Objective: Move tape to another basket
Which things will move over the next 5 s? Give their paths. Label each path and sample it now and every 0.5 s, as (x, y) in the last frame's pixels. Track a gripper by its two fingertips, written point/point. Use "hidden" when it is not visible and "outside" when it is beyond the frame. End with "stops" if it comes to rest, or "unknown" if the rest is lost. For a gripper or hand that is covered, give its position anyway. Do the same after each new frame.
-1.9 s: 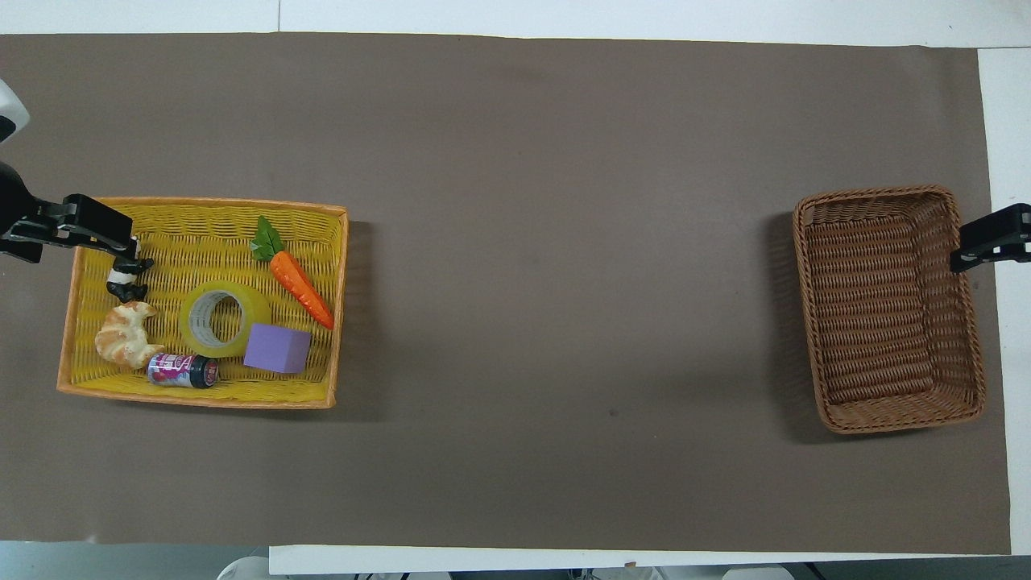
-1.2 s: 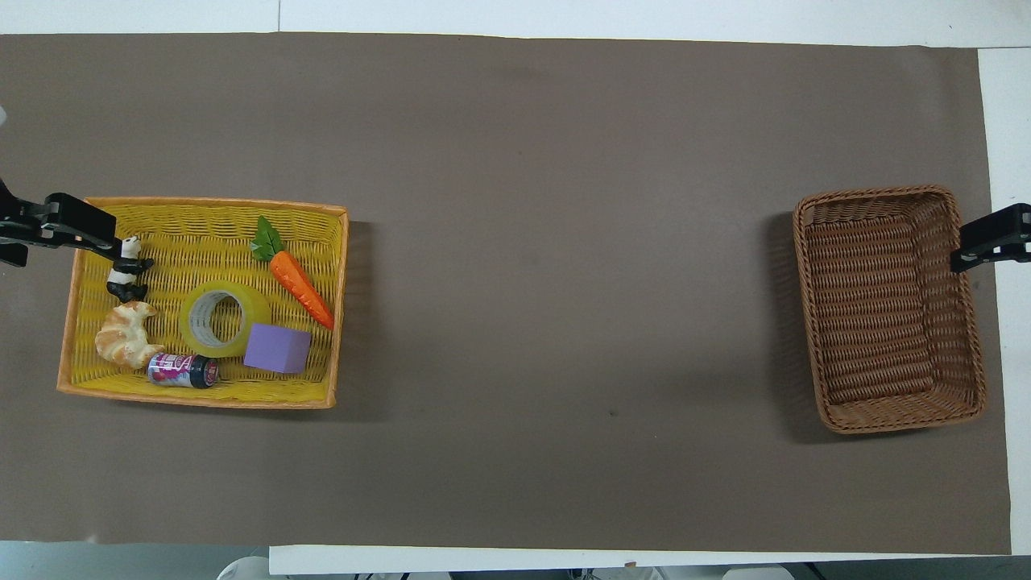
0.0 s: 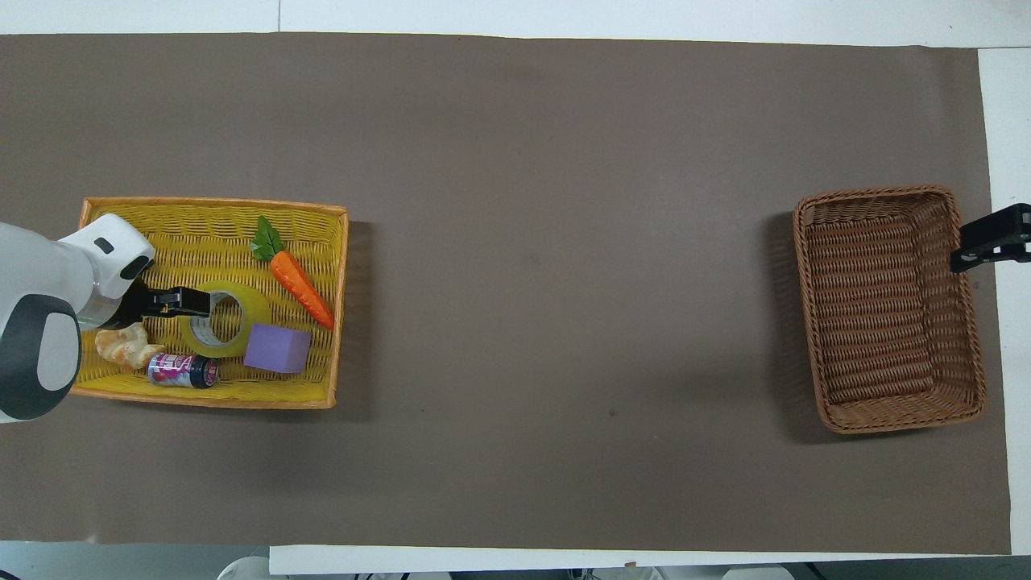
yellow tape roll: (224, 319) (224, 319) (224, 319) (225, 319) (223, 300) (275, 247) (372, 203) (418, 180) (434, 177) (440, 176) (443, 179)
robot's left gripper: (201, 309)/(139, 314) (209, 309)/(152, 314) (218, 316)/(162, 321) (231, 325)/(179, 329) (213, 310)/(200, 311) (238, 243)/(225, 245) (368, 219)/(356, 223) (405, 183)/(393, 188) (421, 188)/(409, 193) stops
robot's right gripper: outside/(953, 260) outside/(953, 260) outside/(953, 260) outside/(953, 260) outside/(953, 260) outside/(953, 260) outside/(953, 260) outside/(953, 260) (974, 273)/(902, 268) (823, 250)/(785, 234) (620, 195)/(585, 180)

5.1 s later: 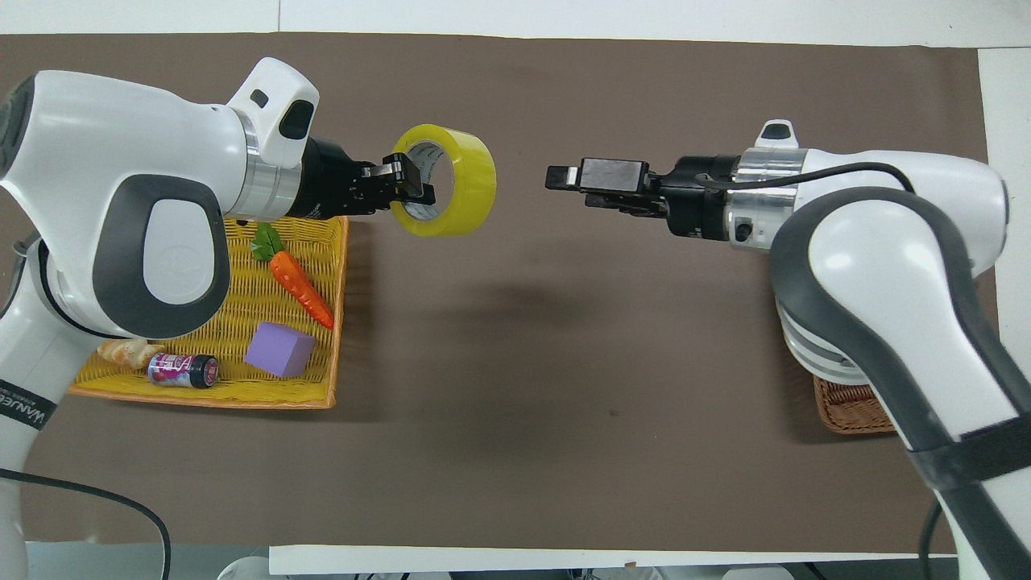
yellow tape roll: (443, 180) (443, 182) (443, 182) (443, 183) (443, 184) (445, 182) (466, 173) (607, 172) (794, 226) (884, 314) (883, 318)
robot's left gripper: (426, 192)/(414, 197) (427, 193)/(415, 197) (427, 194)/(415, 198) (427, 194)/(415, 199) (428, 195)/(415, 200) (428, 195)/(415, 200) (436, 179)/(387, 201) (296, 186)/(235, 208) (136, 214)/(66, 226) (115, 230)/(40, 240) (114, 230)/(38, 240)
robot's right gripper: (592, 196)/(557, 179) (507, 214)/(462, 192) (490, 212)/(442, 190) (489, 203)/(445, 181) (477, 197)/(447, 184) (477, 197)/(447, 185) (488, 191)/(460, 178) (630, 165)/(617, 145) (850, 264)/(850, 257) (900, 320)/(901, 321) (900, 322)/(898, 323)

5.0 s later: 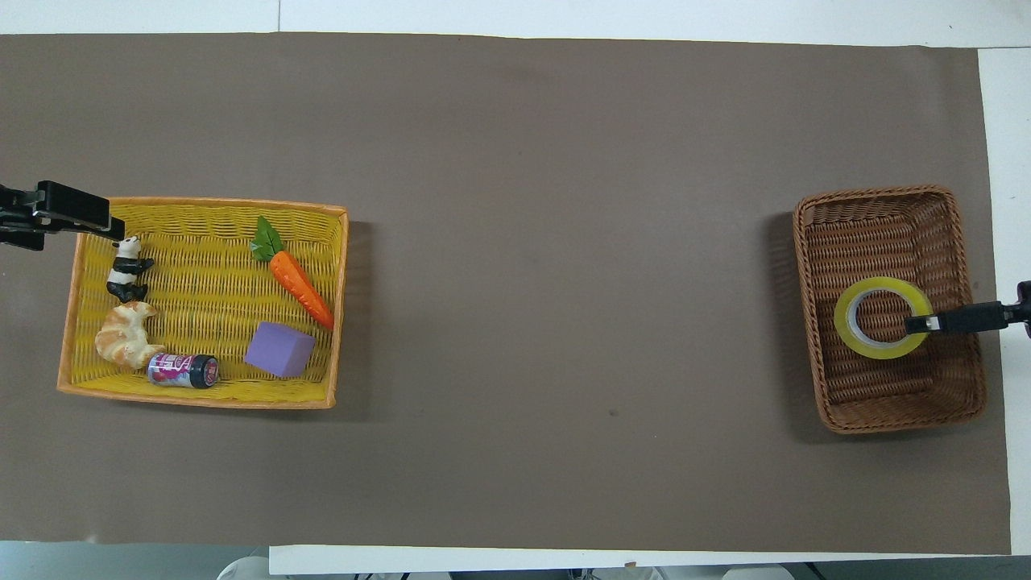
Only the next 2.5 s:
robot's left gripper: (115, 230)/(39, 240) (74, 231)/outside (63, 248)/outside stops
robot's right gripper: (899, 322)/(898, 323) (907, 327)/(902, 328) (915, 323)/(907, 325) (941, 317)/(931, 321) (984, 272)/(956, 292) (968, 248)/(902, 258)

